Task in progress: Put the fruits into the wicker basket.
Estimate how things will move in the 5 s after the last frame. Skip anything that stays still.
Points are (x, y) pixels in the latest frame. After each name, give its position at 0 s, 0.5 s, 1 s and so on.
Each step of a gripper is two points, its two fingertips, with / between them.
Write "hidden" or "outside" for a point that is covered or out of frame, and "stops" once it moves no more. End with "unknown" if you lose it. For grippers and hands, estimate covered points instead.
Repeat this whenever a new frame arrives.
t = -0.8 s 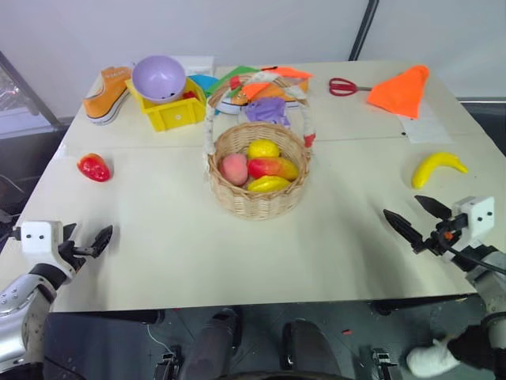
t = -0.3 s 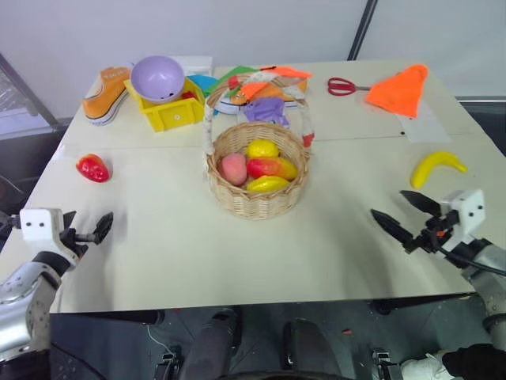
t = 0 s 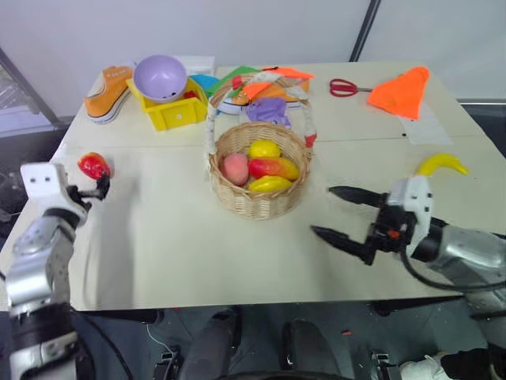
red-yellow toy apple: (93, 167) (93, 167) (92, 166) (120, 152) (210, 148) (251, 161) (244, 172) stops
yellow toy banana: (436, 167) (436, 167) (436, 167) (436, 167) (436, 167) (433, 165) (423, 163) (383, 161) (309, 155) (250, 154) (244, 156)
left gripper: (70, 173)/(106, 172) (77, 164)/(110, 165) (81, 163)/(108, 166) (110, 152)/(133, 159) (199, 142)/(220, 161) (261, 154)/(276, 187) (273, 172)/(285, 213) (230, 164)/(247, 198) (207, 161)/(225, 192) (204, 161)/(222, 195) (223, 157)/(241, 193)
right gripper: (310, 226)/(328, 189) (279, 232)/(295, 190) (268, 237)/(284, 192) (286, 222)/(304, 183) (312, 203)/(335, 173) (364, 184)/(391, 169) (400, 172)/(426, 168) (377, 183)/(398, 176) (315, 180)/(332, 169) (267, 186)/(281, 163) (283, 163)/(299, 143)

